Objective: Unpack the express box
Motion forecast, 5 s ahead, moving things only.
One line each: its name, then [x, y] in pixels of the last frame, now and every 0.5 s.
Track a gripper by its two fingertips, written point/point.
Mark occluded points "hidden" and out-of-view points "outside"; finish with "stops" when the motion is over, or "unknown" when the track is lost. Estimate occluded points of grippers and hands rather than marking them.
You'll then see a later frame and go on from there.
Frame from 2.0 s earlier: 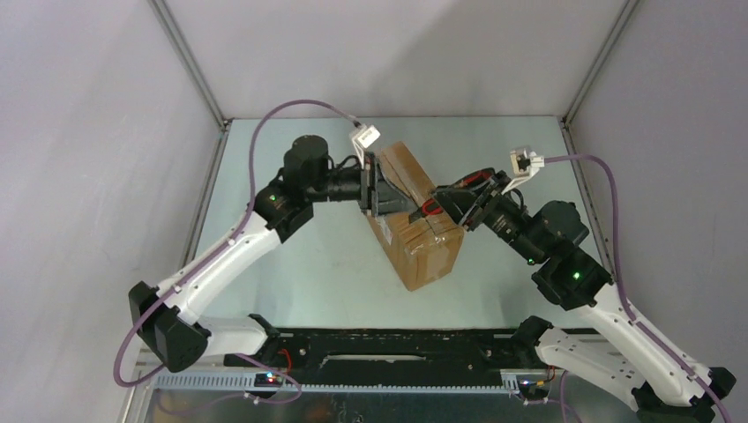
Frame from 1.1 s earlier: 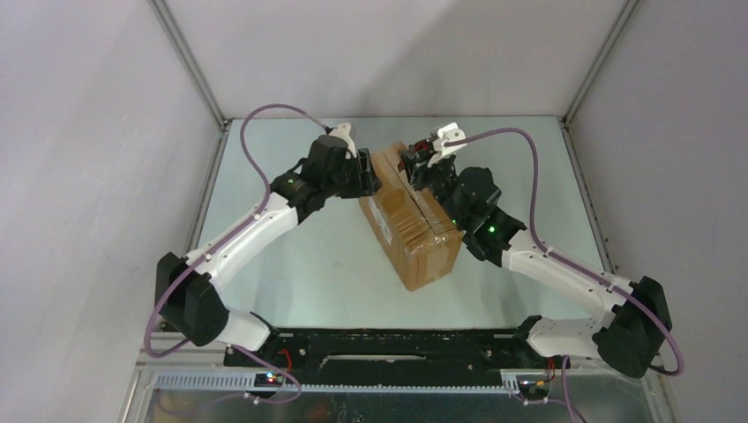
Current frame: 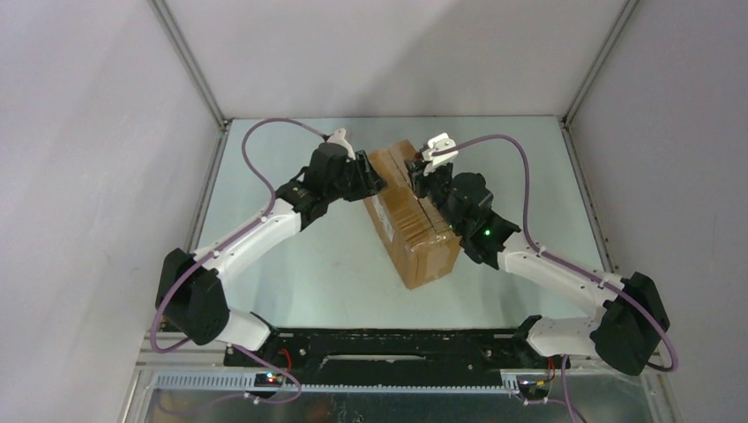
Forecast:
taped cardboard box: [411, 214] [411, 214] [409, 213] [409, 213] [414, 224] [418, 233] [413, 239] [408, 245] [404, 255] [405, 257] [399, 247]
red and black utility knife: [417, 168] [417, 166] [411, 167] [407, 168] [418, 175] [426, 181] [421, 187] [415, 196] [410, 220] [412, 227] [404, 212]
robot's left gripper: [371, 187]/[384, 183] [371, 187]/[384, 183] [369, 186]/[382, 182] [369, 186]/[382, 182] [376, 191]/[387, 188] [364, 199]/[380, 194] [403, 158]/[415, 153] [396, 182]/[407, 173] [374, 169]/[384, 157] [337, 189]/[355, 176] [336, 244]/[354, 249]
robot's right gripper: [407, 158]/[415, 155] [406, 159]/[413, 155] [399, 151]/[406, 148] [399, 158]/[406, 154] [415, 174]/[422, 170] [414, 181]/[421, 179] [413, 182]/[420, 180] [402, 196]/[409, 193] [397, 231]/[405, 228] [403, 231]/[410, 229] [394, 210]/[401, 208]

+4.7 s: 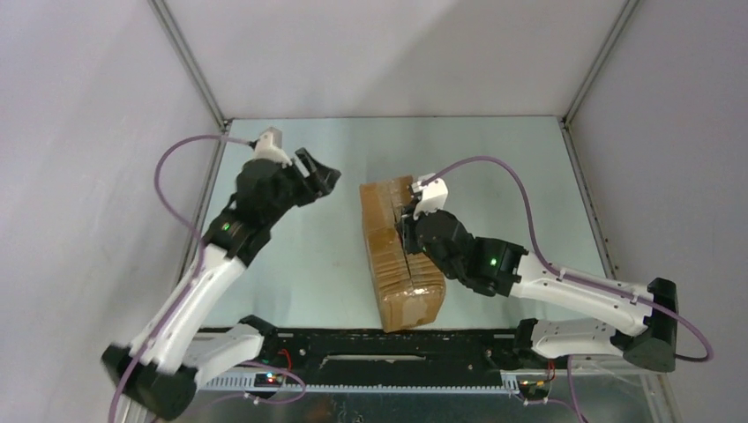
taped cardboard box: [402, 254] [395, 242] [391, 237] [390, 236] [389, 236] [387, 237] [387, 238] [388, 239] [394, 242] [407, 246] [403, 252]
red and black utility knife: [408, 217] [400, 207] [397, 201] [396, 200] [395, 201] [393, 203] [394, 207] [399, 215] [404, 223] [412, 229] [414, 237]
robot's left gripper: [318, 181]/[339, 173] [356, 267]/[370, 273] [347, 257]/[375, 270] [361, 253]/[386, 284] [373, 248]/[396, 280] [379, 249]/[400, 276] [379, 250]/[400, 273] [381, 251]/[403, 272] [384, 253]/[406, 273] [388, 254]/[410, 273] [369, 248]/[396, 263]
robot's right gripper: [399, 222]/[406, 220] [390, 206]/[398, 203] [388, 206]/[395, 203] [386, 206]/[393, 203] [385, 206]/[392, 203] [383, 207]/[390, 204] [385, 211]/[392, 209] [391, 220]/[398, 217] [396, 230]/[404, 228] [406, 237]/[413, 234] [405, 242]/[413, 240]

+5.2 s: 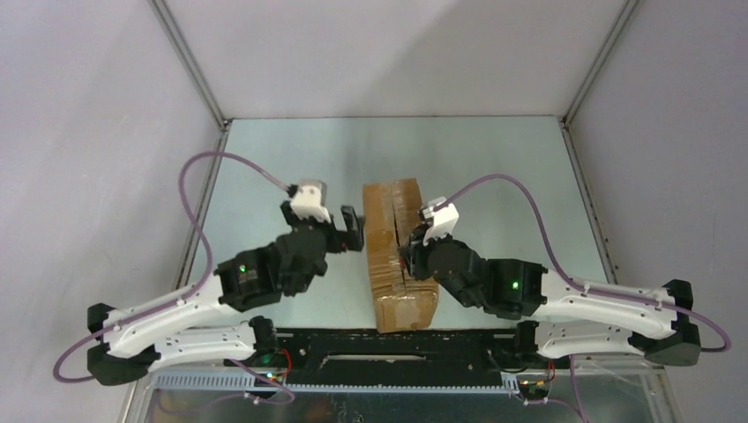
taped cardboard box: [400, 255] [383, 255] [374, 250] [371, 246] [374, 244] [379, 244] [383, 242] [386, 240] [385, 236] stops
red and black utility knife: [415, 241] [397, 239] [388, 237] [385, 233] [385, 228] [389, 225] [398, 222] [412, 220] [420, 226] [427, 232] [429, 229]
robot's left gripper: [324, 214]/[362, 217] [312, 216]/[346, 205] [320, 217]/[352, 204] [333, 214]/[355, 196] [336, 213]/[350, 191] [337, 215]/[349, 190] [337, 214]/[348, 189] [336, 214]/[346, 188] [328, 216]/[338, 189] stops
robot's right gripper: [400, 248]/[407, 245] [382, 248]/[388, 243] [374, 243]/[380, 238] [372, 239]/[378, 235] [377, 235]/[384, 231] [384, 231]/[391, 228] [390, 227]/[398, 224] [399, 222]/[406, 219] [416, 230]/[424, 227] [413, 233]/[420, 230] [409, 223]/[417, 220]

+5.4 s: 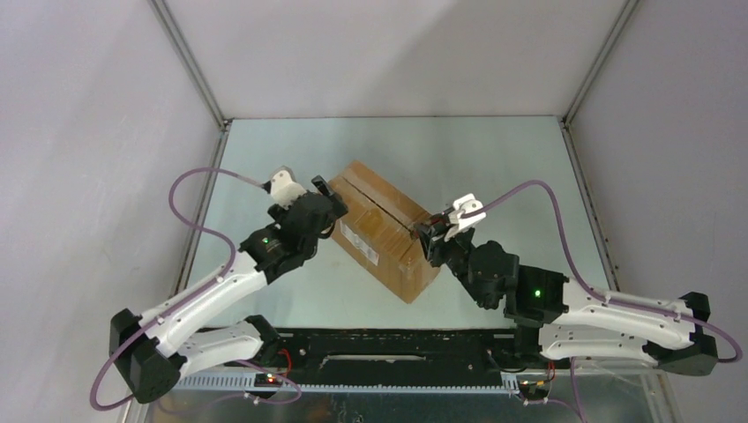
red and black utility knife: [431, 226] [429, 227] [434, 229] [434, 230] [439, 232] [445, 232] [446, 231] [442, 229] [440, 226] stops
robot's left gripper: [308, 213]/[337, 195] [323, 212]/[351, 197] [341, 237]/[364, 223] [344, 238]/[364, 224] [344, 239]/[364, 224] [344, 239]/[364, 224] [345, 239]/[364, 224] [344, 238]/[363, 223] stops

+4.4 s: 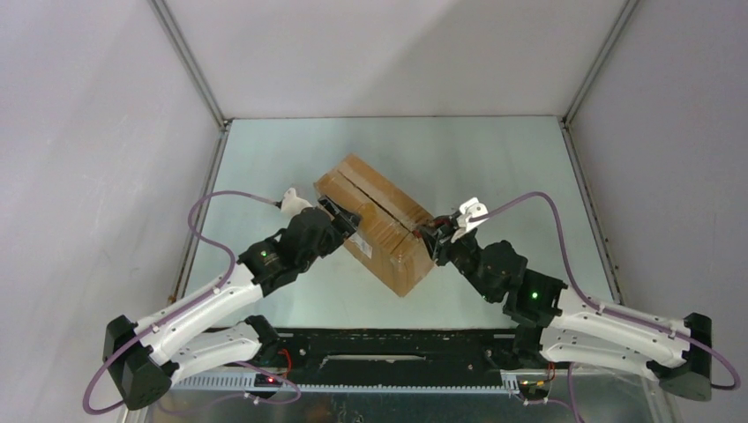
taped cardboard box: [378, 224] [380, 225] [380, 226] [382, 226] [383, 226] [386, 226] [390, 226] [394, 225] stops
red and black utility knife: [436, 224] [435, 225] [437, 225] [442, 233] [443, 234] [441, 238] [440, 242] [450, 236] [471, 215] [487, 207] [457, 227]
robot's left gripper: [340, 235]/[359, 219] [342, 235]/[361, 219] [342, 235]/[361, 218] [345, 235]/[363, 219] [344, 235]/[363, 218] [351, 238]/[368, 220] [344, 232]/[359, 213] [352, 229]/[370, 213] [348, 219]/[369, 205] [315, 213]/[343, 200] [329, 194]/[358, 180]
robot's right gripper: [419, 225]/[425, 221] [417, 225]/[424, 221] [421, 221]/[428, 216] [424, 233]/[431, 229] [422, 233]/[428, 230] [430, 242]/[437, 239] [411, 243]/[418, 242] [423, 245]/[430, 241] [443, 215]/[450, 211] [477, 201]/[486, 200] [446, 230]/[453, 228]

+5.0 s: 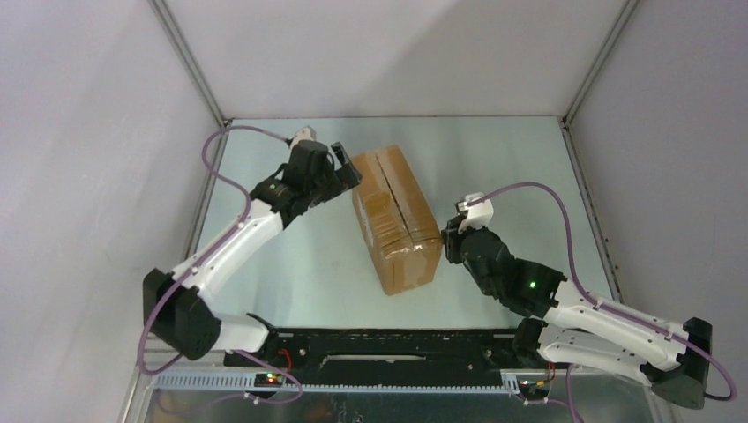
taped cardboard box: [395, 220] [393, 221] [391, 221] [387, 221] [384, 223] [378, 225] [373, 221] [373, 221] [373, 221] [368, 220] [362, 220]
red and black utility knife: [455, 229] [450, 233] [455, 241] [459, 257] [458, 250] [462, 227] [462, 216] [475, 210] [475, 203] [467, 197] [462, 193]
robot's left gripper: [330, 191]/[359, 176] [349, 183]/[366, 173] [347, 182]/[360, 174] [329, 188]/[352, 178] [326, 196]/[349, 186] [314, 218]/[338, 209] [306, 218]/[339, 214] [371, 172]/[406, 180] [373, 165]/[397, 196] [394, 192]/[401, 231] [397, 201]/[399, 237]
robot's right gripper: [445, 230]/[452, 228] [437, 235]/[444, 233] [442, 236]/[450, 235] [450, 260]/[456, 258] [441, 251]/[447, 250] [452, 225]/[458, 225] [450, 214]/[456, 215] [468, 204]/[472, 207] [476, 196]/[479, 200] [460, 191]/[463, 195] [454, 186]/[457, 189]

